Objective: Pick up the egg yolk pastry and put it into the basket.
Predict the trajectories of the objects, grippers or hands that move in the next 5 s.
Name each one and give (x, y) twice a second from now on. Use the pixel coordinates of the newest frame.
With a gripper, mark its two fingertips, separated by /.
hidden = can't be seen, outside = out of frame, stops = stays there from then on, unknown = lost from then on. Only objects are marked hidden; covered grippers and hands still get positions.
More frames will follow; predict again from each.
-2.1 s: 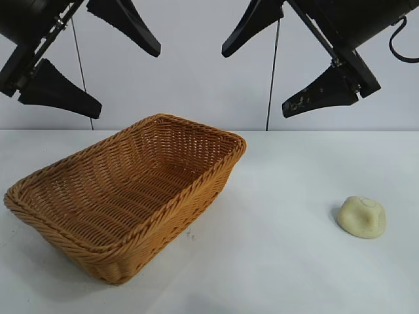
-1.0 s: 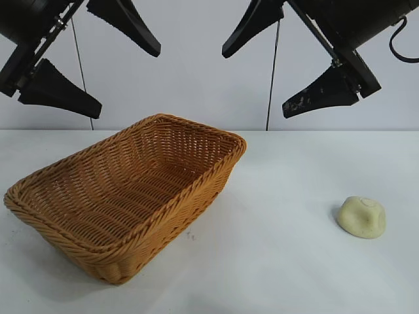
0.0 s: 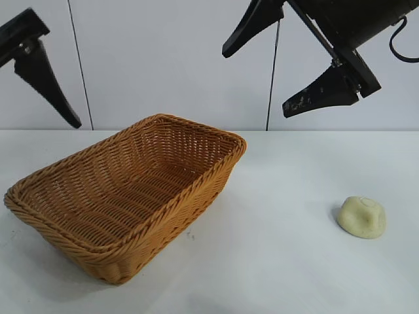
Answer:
brown wicker basket: (127, 195) (127, 195) (127, 195) (127, 195) (127, 195) (127, 195) (129, 196) (135, 198) (145, 190) (174, 169) (208, 175)
robot's left gripper: (1, 182)/(62, 136) outside/(54, 150) outside/(37, 179) outside/(42, 170) (10, 263)/(63, 217) (25, 279)/(74, 235) (35, 270)/(69, 239) (51, 254)/(59, 247) (68, 222)/(76, 216) (73, 175)/(80, 171) (119, 183)/(126, 181)

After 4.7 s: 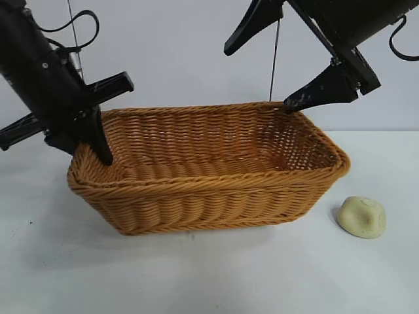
brown wicker basket: (207, 167) (208, 180) (205, 192) (202, 199) stops
robot's left gripper: (104, 171)/(111, 168) (118, 184)/(125, 182) (112, 197)/(118, 195) (101, 208)/(130, 199) (92, 170)/(133, 158) (19, 129)/(63, 126) outside/(18, 117) outside outside stops
robot's right gripper: (240, 73)/(277, 110) (239, 75)/(277, 111) (239, 75)/(277, 111) (239, 75)/(277, 111) (239, 74)/(277, 111) (239, 75)/(277, 111) (239, 75)/(277, 111) (239, 75)/(277, 112) (239, 75)/(277, 112) (242, 83)/(281, 118) (287, 120)/(335, 139)

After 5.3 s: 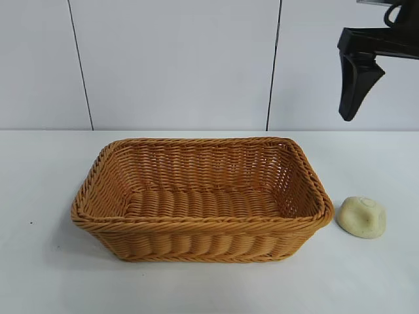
pale yellow egg yolk pastry: (361, 217) (361, 217) (364, 203) (370, 178) (375, 152) (371, 99) (284, 102) (208, 107) (199, 163) (198, 200) (197, 203)
robot's right gripper: (361, 128)/(416, 134) (372, 172)/outside (348, 221)/(396, 231) (365, 235)/(376, 237) (374, 172)/(383, 174) (379, 111)/(388, 113) (282, 114)/(292, 115) (200, 107)/(210, 108) (194, 167)/(203, 167) (190, 209)/(207, 208) (184, 174)/(228, 171)

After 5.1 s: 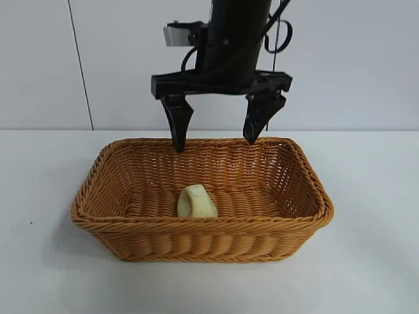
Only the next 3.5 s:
robot's right gripper: (190, 153)/(234, 149) (222, 111)/(264, 106) (347, 99)/(390, 98) (374, 106)/(418, 109) outside outside stops

